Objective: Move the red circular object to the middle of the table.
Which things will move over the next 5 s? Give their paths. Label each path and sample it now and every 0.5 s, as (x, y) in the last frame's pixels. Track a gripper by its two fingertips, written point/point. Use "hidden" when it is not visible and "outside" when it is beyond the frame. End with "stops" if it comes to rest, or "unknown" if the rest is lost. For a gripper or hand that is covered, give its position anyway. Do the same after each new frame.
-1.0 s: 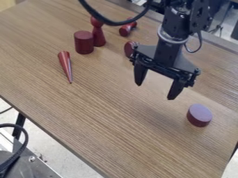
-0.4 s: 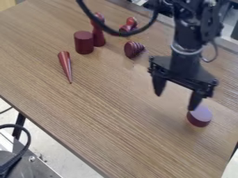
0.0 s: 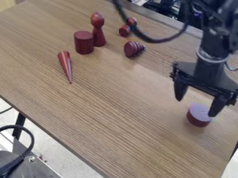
dark red disc: (199, 115) (197, 113) (193, 110) (175, 98) (150, 82) (125, 67) (106, 58) (99, 62) (104, 72) (102, 74) (97, 72)
black robot gripper: (179, 100)/(211, 116) (183, 108)/(211, 122) (179, 109)/(205, 119) (162, 98)/(188, 106) (137, 83)/(162, 87) (113, 69)/(138, 69) (94, 62)/(119, 60) (87, 65)/(112, 63) (92, 75)/(117, 73) (89, 76)/(115, 74) (89, 61)/(119, 61)

